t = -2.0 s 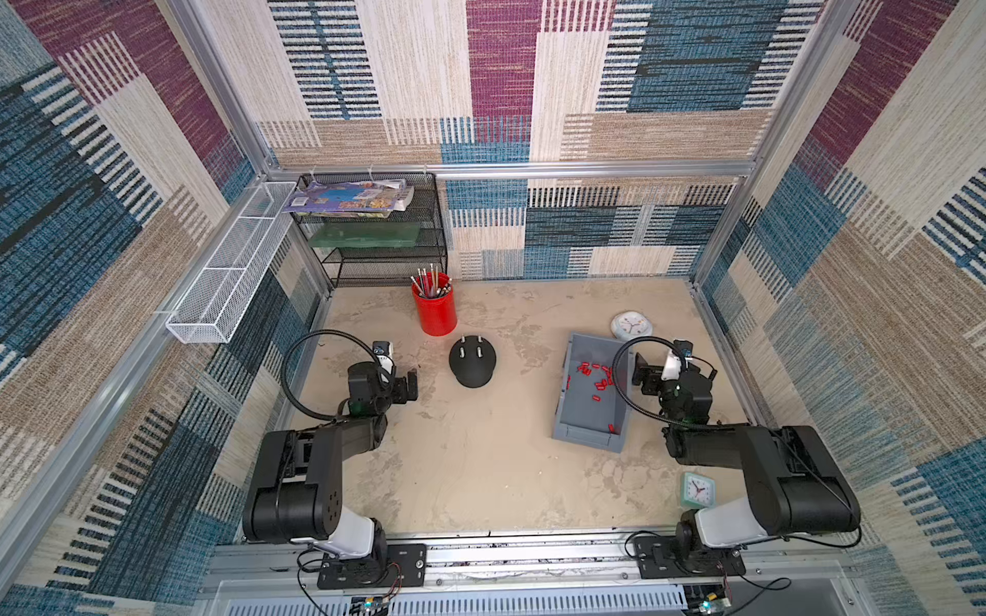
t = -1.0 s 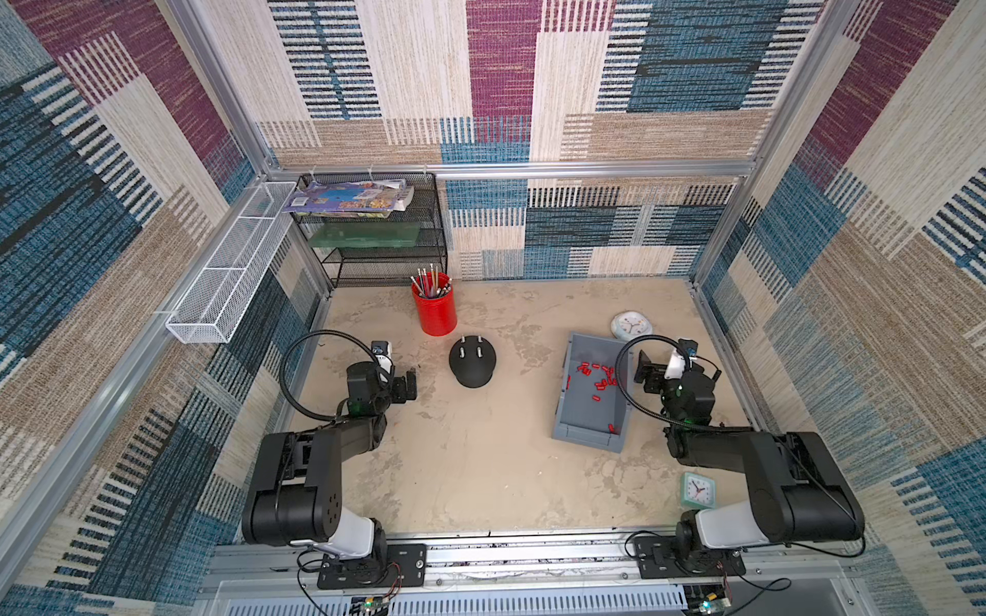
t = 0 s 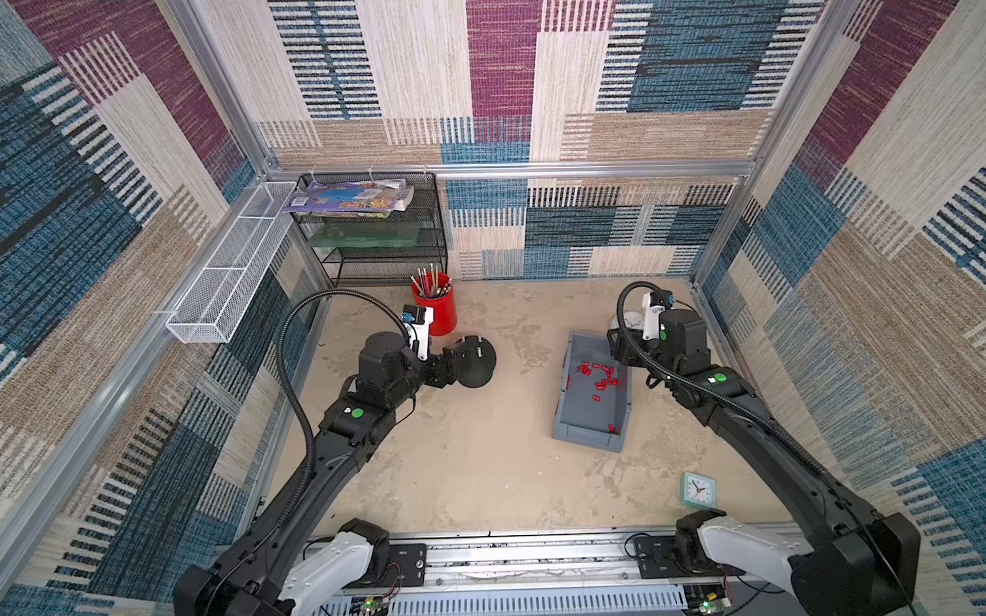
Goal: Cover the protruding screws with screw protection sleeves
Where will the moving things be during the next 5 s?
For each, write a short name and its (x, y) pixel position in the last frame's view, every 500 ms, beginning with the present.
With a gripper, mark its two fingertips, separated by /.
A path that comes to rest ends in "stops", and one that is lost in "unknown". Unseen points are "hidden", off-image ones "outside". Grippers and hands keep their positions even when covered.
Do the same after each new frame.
robot's right gripper: (610, 332)/(635, 336) (587, 360)/(602, 363) (587, 380)/(598, 382) (590, 390)/(601, 394) (590, 389)/(603, 396) (595, 391)/(605, 398) (591, 391)/(602, 398) (594, 390)/(605, 397) stops

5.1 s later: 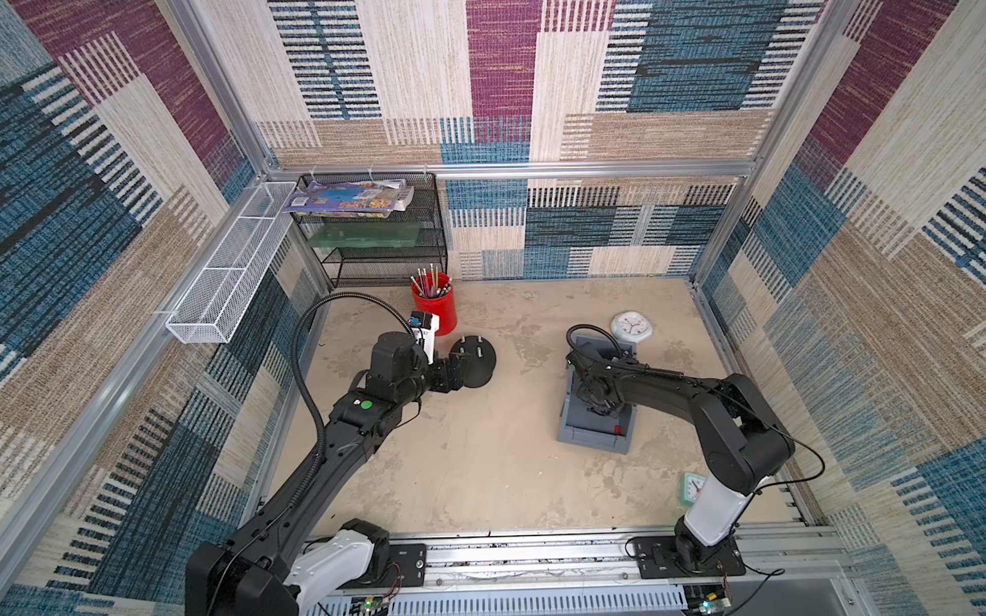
robot's left gripper: (439, 354)/(469, 357) (441, 353)/(470, 356) (442, 350)/(472, 353) (442, 352)/(472, 355) (442, 353)/(472, 356) (442, 353)/(472, 356) (443, 353)/(473, 355) (469, 324)/(496, 326) (502, 338)/(517, 335) (505, 364)/(517, 361) (458, 373)/(480, 376)
robot's right gripper: (598, 397)/(606, 402) (595, 391)/(603, 396) (599, 390)/(611, 395) (595, 393)/(606, 399) (596, 397)/(605, 401) (599, 397)/(605, 400) (596, 393)/(603, 396) (601, 372)/(609, 374) (575, 368)/(583, 362) (553, 377)/(559, 369) (543, 387)/(550, 383)

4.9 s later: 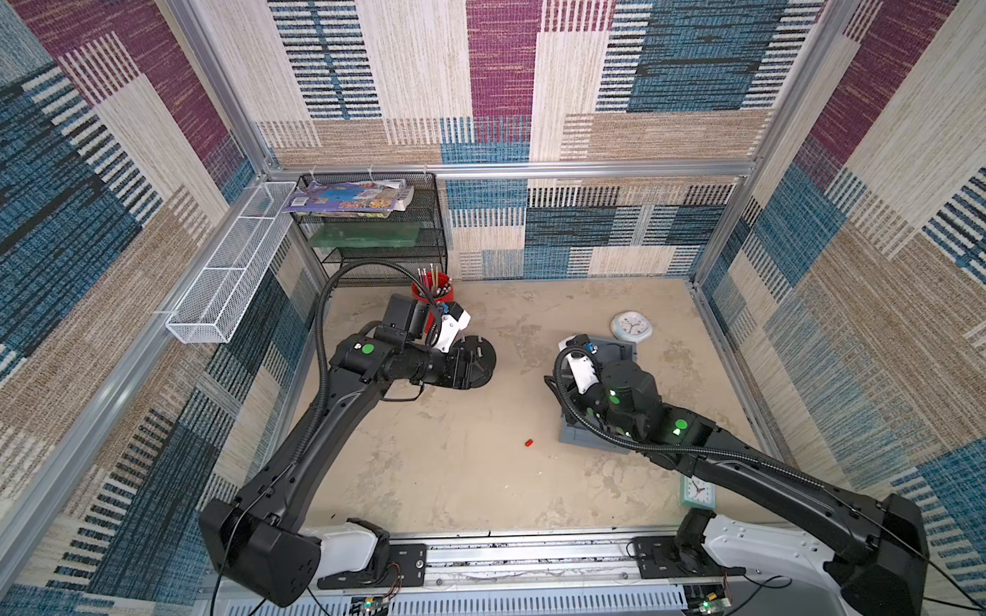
small red screw sleeve: (528, 442) hidden hidden hidden hidden hidden hidden hidden hidden (523, 412) (524, 413)
robot's left gripper: (468, 372)/(489, 374) (399, 374)/(426, 379) (393, 370)/(421, 375) (396, 370)/(424, 375) (399, 370)/(426, 376) (399, 370)/(427, 377) (399, 370)/(427, 377) (416, 363)/(443, 370) (487, 377)/(503, 382) (519, 402)/(529, 405) (519, 409)/(526, 411)
robot's right gripper: (546, 378)/(553, 373) (529, 429)/(537, 427) (525, 444)/(531, 443) (527, 442)/(535, 441) (529, 443)/(537, 442) (529, 446)/(536, 445) (530, 450)/(532, 450) (528, 442)/(529, 441) (533, 418)/(535, 417) (519, 421)/(520, 419) (522, 418)/(524, 414)

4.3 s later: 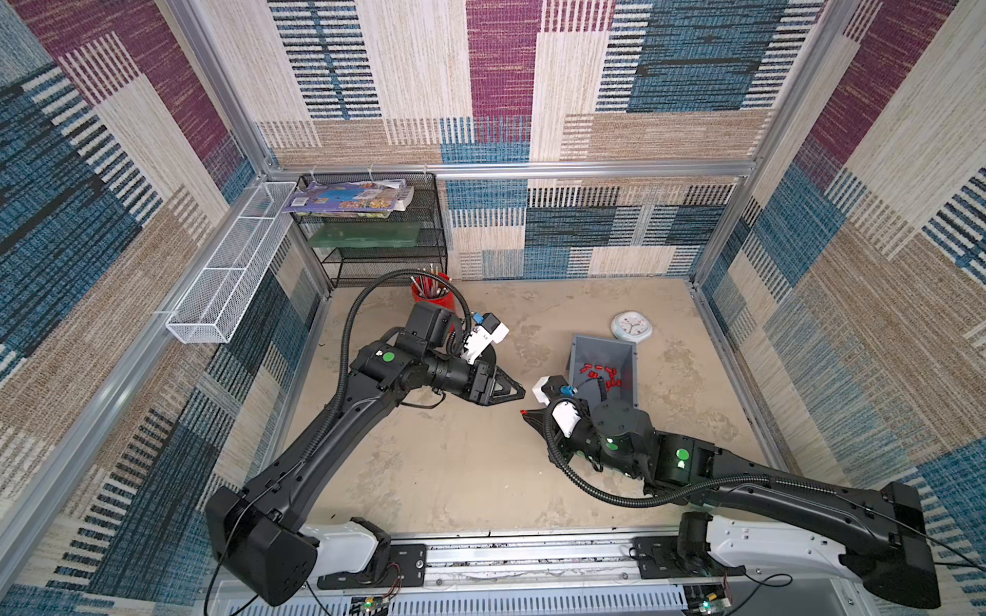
small red screw sleeve: (522, 411) (523, 412) (524, 413) (525, 414) (526, 415) (513, 359) (496, 316) (476, 316) (466, 320) (464, 326) (465, 332)
robot's left gripper: (510, 390)/(522, 394) (517, 405)/(527, 408) (521, 411)/(527, 413) (523, 412)/(526, 413) (524, 411)/(525, 412) (516, 361)/(517, 361) (488, 309)/(488, 309) (463, 313)/(463, 313) (460, 319)/(460, 320) (458, 327)/(458, 328) (461, 334)/(461, 335)
robot's right gripper: (524, 416)/(525, 415) (521, 419)/(523, 416) (523, 417)/(526, 413) (522, 418)/(526, 414) (521, 420)/(531, 405) (553, 353)/(562, 343) (498, 346)/(498, 335) (480, 332)/(479, 319) (472, 333)/(472, 319) (472, 330)/(473, 312) (466, 334)/(465, 320)

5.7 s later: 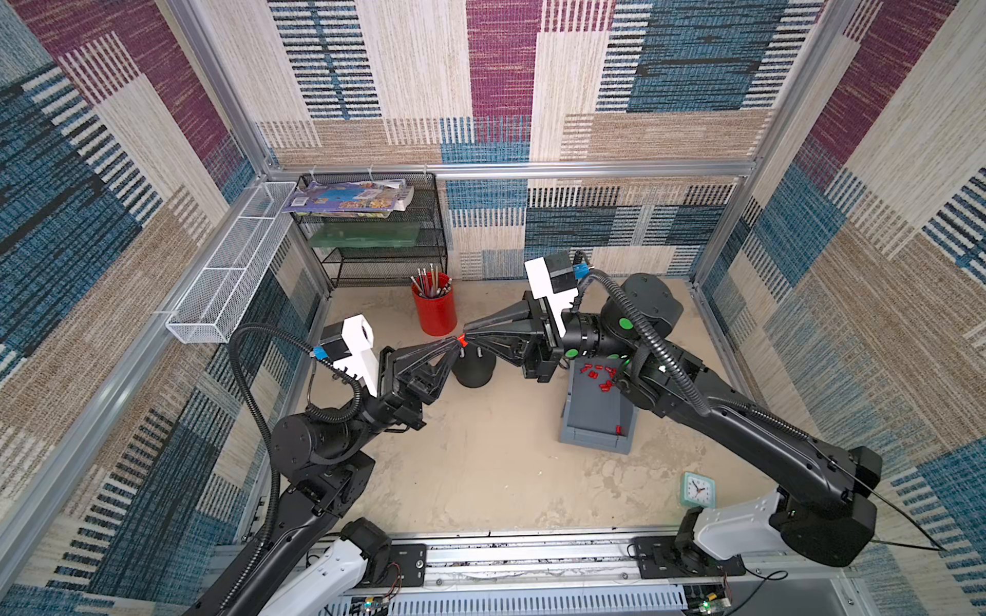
small red screw sleeve: (462, 340) (465, 339) (448, 312) hidden hidden hidden hidden hidden hidden hidden hidden
robot's left gripper: (457, 339)/(458, 340) (439, 337)/(442, 347) (389, 340)/(405, 342) (400, 373)/(414, 378) (407, 386)/(420, 391) stops
robot's right gripper: (466, 334)/(465, 329) (470, 331)/(469, 326) (449, 307)/(451, 303) (447, 303)/(448, 301) (464, 314)/(465, 313) (475, 319)/(476, 318) (475, 330)/(477, 328) stops

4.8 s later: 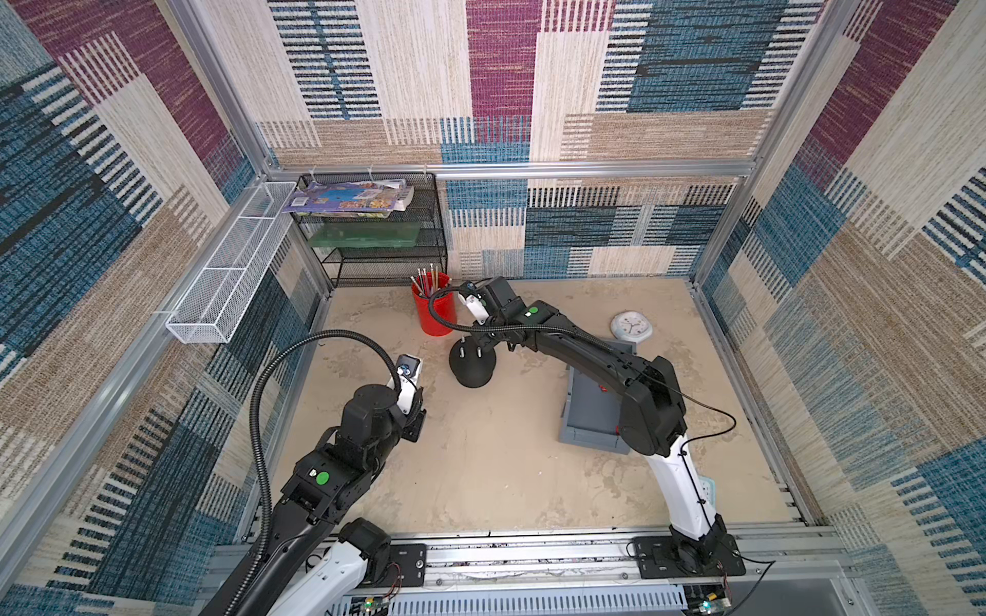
robot's left gripper: (407, 385)/(420, 390) (408, 385)/(422, 390) (408, 385)/(421, 390) (407, 385)/(421, 390) (408, 384)/(421, 390) (448, 364)/(469, 373) (492, 348)/(509, 355) stops
robot's right gripper: (477, 329)/(480, 327) (475, 331)/(478, 329) (471, 332)/(481, 325) (477, 331)/(479, 330) (478, 309)/(481, 307) (557, 320)/(568, 318) (594, 370)/(605, 371) (595, 381)/(603, 382) stops

